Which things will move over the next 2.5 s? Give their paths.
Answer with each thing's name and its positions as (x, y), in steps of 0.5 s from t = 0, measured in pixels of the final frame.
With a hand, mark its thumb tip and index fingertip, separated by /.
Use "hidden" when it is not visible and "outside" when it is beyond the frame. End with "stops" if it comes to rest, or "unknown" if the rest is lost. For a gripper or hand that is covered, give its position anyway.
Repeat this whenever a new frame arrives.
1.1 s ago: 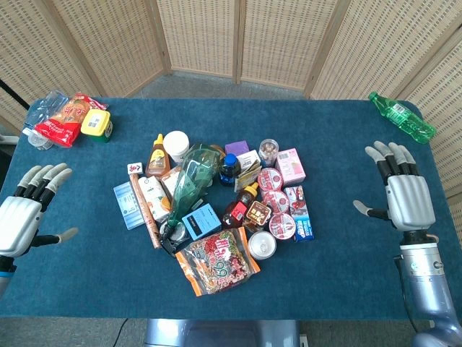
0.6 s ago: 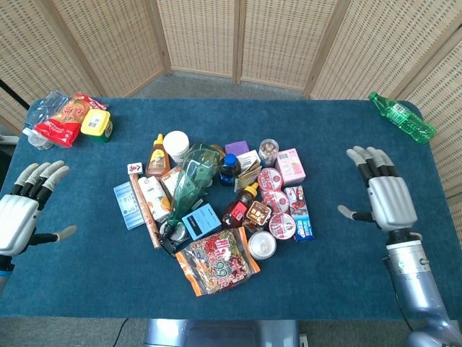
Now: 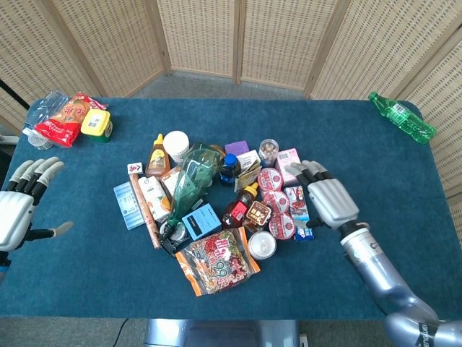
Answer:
right hand: (294, 220)/(286, 167) (283, 233)/(266, 180) (269, 233)/(253, 182) (262, 232)/(246, 184) (257, 230)/(243, 186) (256, 229)/(247, 196)

